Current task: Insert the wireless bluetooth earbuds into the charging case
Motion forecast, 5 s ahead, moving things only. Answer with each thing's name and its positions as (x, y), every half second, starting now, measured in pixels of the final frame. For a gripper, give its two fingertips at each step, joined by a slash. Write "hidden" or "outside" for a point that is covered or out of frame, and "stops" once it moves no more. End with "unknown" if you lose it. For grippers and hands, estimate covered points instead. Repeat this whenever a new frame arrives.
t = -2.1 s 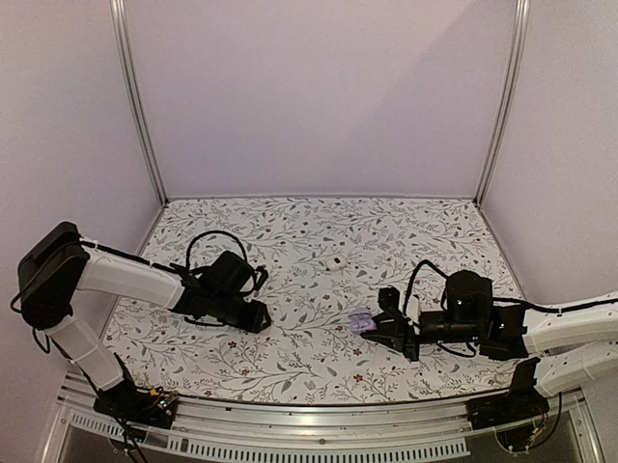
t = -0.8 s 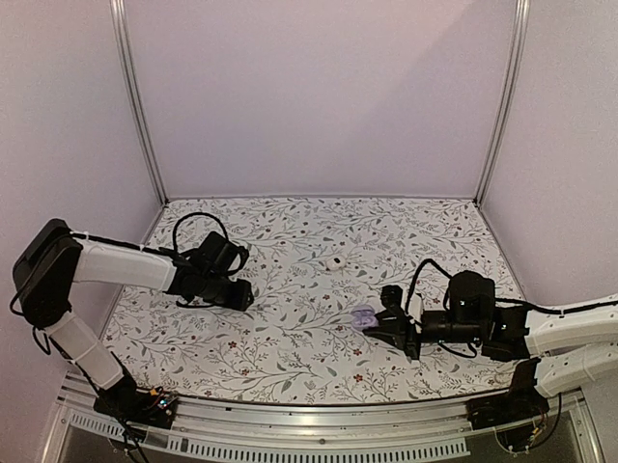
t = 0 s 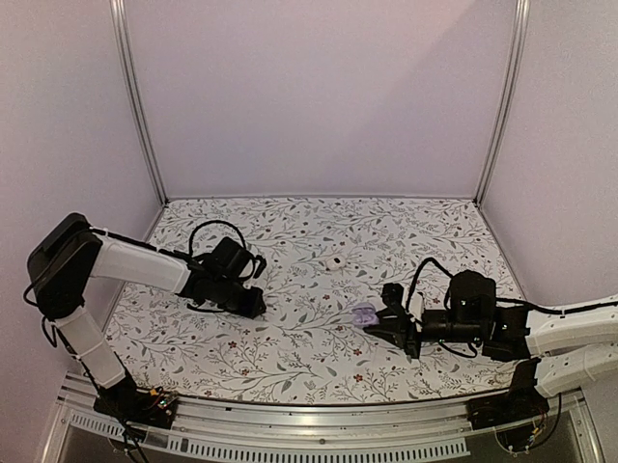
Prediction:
lilac charging case: (364, 315) (364, 315) (365, 315) (365, 314) (365, 314) (365, 314) (366, 314) (366, 313) (367, 313) (368, 311) (369, 298)
robot's left gripper: (259, 309)/(265, 310) (256, 296)/(265, 298) (255, 289)/(269, 290) (253, 292)/(273, 291) (252, 295)/(272, 297) (244, 300)/(261, 304) (256, 284)/(271, 291) (256, 296)/(266, 302) (259, 296)/(265, 300) (261, 297)/(265, 299) (273, 243)/(276, 245)
robot's right gripper: (364, 329)/(366, 321) (365, 328)/(367, 320) (365, 328)/(367, 320) (365, 328)/(367, 320) (365, 328)/(367, 320) (365, 328)/(367, 320) (365, 327)/(367, 319) (366, 327)/(368, 319) (366, 327)/(368, 319) (366, 326)/(368, 317) (373, 310)/(376, 301)

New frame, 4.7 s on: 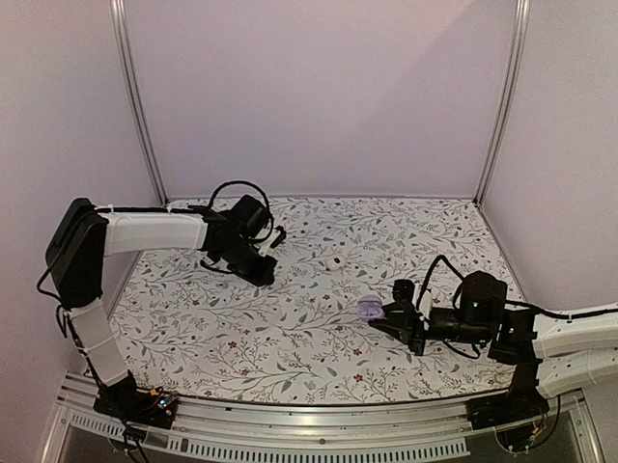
lilac charging case: (371, 309) (367, 289) (360, 271) (353, 263) (350, 263) (351, 262) (367, 259) (391, 260) (400, 263) (406, 265) (412, 266)
lilac earbud: hidden hidden (307, 231) (331, 248) (342, 254) (347, 256) (322, 298) (300, 334) stops
robot's left gripper: (267, 279)/(271, 281) (279, 227)/(281, 228) (306, 221)/(308, 224) (334, 242)/(336, 245) (345, 251)/(345, 252) (343, 245)/(344, 245) (340, 247)/(340, 247) (307, 290)/(307, 290) (294, 315)/(301, 319) (320, 293)/(335, 302) (330, 306)/(338, 313)
robot's right gripper: (369, 322)/(372, 313) (371, 296)/(375, 287) (355, 282)/(359, 273) (347, 273)/(351, 265) (345, 275)/(349, 267) (350, 267)/(355, 260) (352, 272)/(357, 266) (391, 269)/(396, 264) (394, 272)/(400, 267) (400, 275)/(405, 270) (407, 276)/(413, 271)

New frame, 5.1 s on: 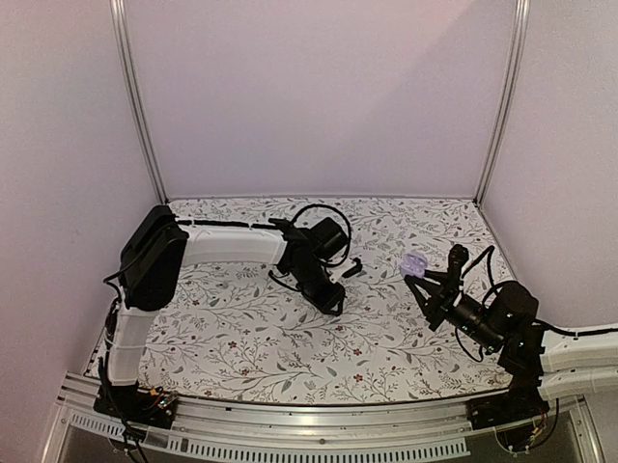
lilac charging case: (413, 266) (414, 265) (414, 265) (410, 268) (410, 268) (409, 269) (398, 264) (383, 256) (375, 253) (371, 252) (370, 251)
lilac earbud: (300, 334) (300, 334) (300, 334) hidden hidden hidden hidden (349, 244) (364, 247) (373, 248) (375, 248)
robot's left gripper: (331, 308)/(339, 314) (332, 313)/(337, 317) (306, 327)/(309, 331) (291, 335)/(296, 341) (291, 336)/(295, 341) (294, 331)/(297, 335) (320, 251)/(324, 254) (349, 232)/(351, 236) (363, 243)/(366, 247) (366, 242)/(369, 246) (370, 241)/(373, 244)
robot's right gripper: (407, 276)/(413, 271) (408, 275)/(413, 271) (408, 275)/(414, 271) (405, 279)/(410, 274) (405, 279)/(410, 274) (405, 279)/(410, 274) (392, 272)/(397, 266) (375, 270)/(379, 262) (366, 262)/(371, 254) (362, 263)/(367, 255) (361, 262)/(366, 254)

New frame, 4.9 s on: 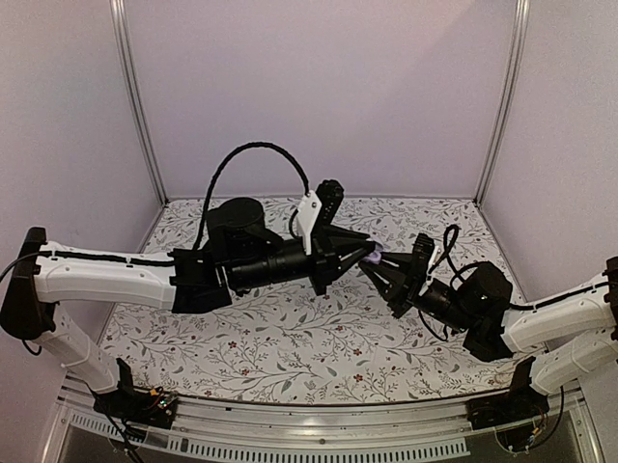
lilac charging case: (370, 252) (372, 250) (373, 248) (374, 246) (371, 248) (367, 256) (362, 266) (358, 276) (358, 276) stops
lilac earbud: (375, 248) (375, 247) (375, 247) (374, 247) (371, 249) (365, 258) (360, 268) (354, 278) (354, 278) stops
robot's left gripper: (370, 240)/(372, 244) (369, 241)/(372, 245) (368, 240)/(371, 244) (362, 236)/(370, 244) (350, 233)/(361, 248) (345, 256)/(353, 271) (342, 264)/(348, 288) (343, 268)/(348, 289) (346, 275)/(349, 290) (350, 276)/(352, 289) (352, 287)/(353, 300)
robot's right gripper: (361, 261)/(366, 254) (362, 261)/(367, 253) (362, 260)/(367, 252) (364, 259)/(369, 251) (363, 260)/(368, 252) (362, 264)/(367, 257) (355, 285)/(358, 277) (353, 291)/(356, 282) (354, 290)/(357, 281) (354, 289)/(357, 280) (355, 284)/(358, 276)

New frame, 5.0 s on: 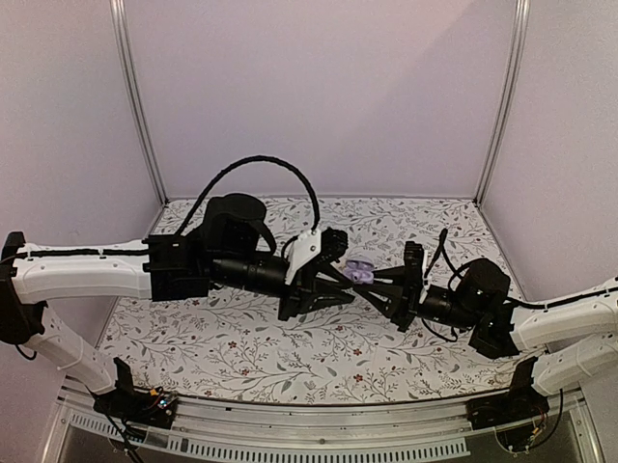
lilac charging case: (359, 271) (358, 274) (357, 276) (356, 276) (356, 276) (355, 275) (354, 274) (353, 274) (353, 275) (352, 278) (351, 303)
lilac earbud: (356, 274) (355, 277) (354, 279) (353, 279) (353, 279) (353, 278) hidden hidden (350, 277) (349, 281) (347, 306)
robot's left gripper: (352, 287)/(353, 300) (343, 272)/(344, 286) (342, 274)/(344, 286) (347, 280)/(347, 287) (350, 282)/(351, 287) (352, 277)/(354, 286) (353, 273)/(356, 284) (353, 266)/(359, 283) (356, 266)/(363, 296) (342, 252)/(349, 296) (341, 269)/(339, 322)
robot's right gripper: (355, 284)/(358, 276) (354, 288)/(357, 280) (353, 291)/(355, 283) (353, 290)/(355, 282) (353, 289)/(355, 281) (352, 289)/(354, 281) (350, 288)/(352, 280) (349, 287)/(352, 279) (349, 286)/(351, 278) (349, 291)/(351, 283) (351, 317)/(350, 308)

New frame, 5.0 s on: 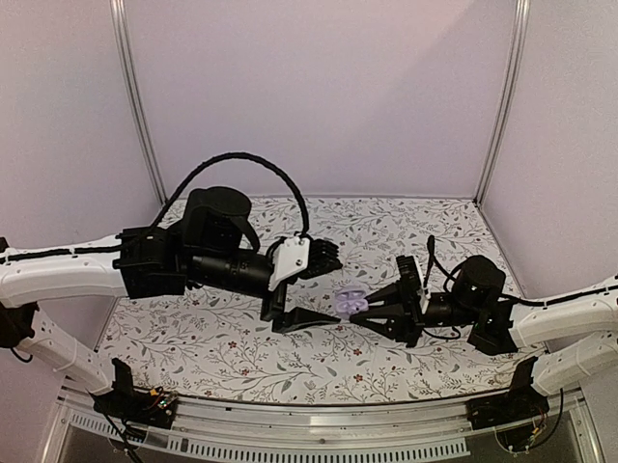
lilac charging case: (351, 303) (349, 304) (348, 306) (346, 305) (346, 303) (346, 301) (352, 295) (369, 283) (377, 280) stops
lilac earbud: (347, 306) (345, 307) (345, 309) (344, 308) hidden hidden (349, 295) (364, 284) (372, 280) stops
robot's left gripper: (341, 269)/(339, 322) (349, 277)/(347, 325) (351, 281)/(350, 322) (354, 280)/(355, 318) (356, 279)/(358, 316) (357, 276)/(359, 312) (338, 231)/(346, 275) (252, 217)/(282, 221) (223, 261)/(254, 270) (215, 274)/(233, 290) (218, 280)/(227, 292)
robot's right gripper: (351, 317)/(350, 308) (350, 323)/(348, 313) (349, 324)/(347, 315) (348, 323)/(346, 314) (345, 323)/(343, 313) (344, 322)/(343, 313) (353, 309)/(352, 299) (369, 294)/(370, 286) (376, 291)/(377, 284) stops

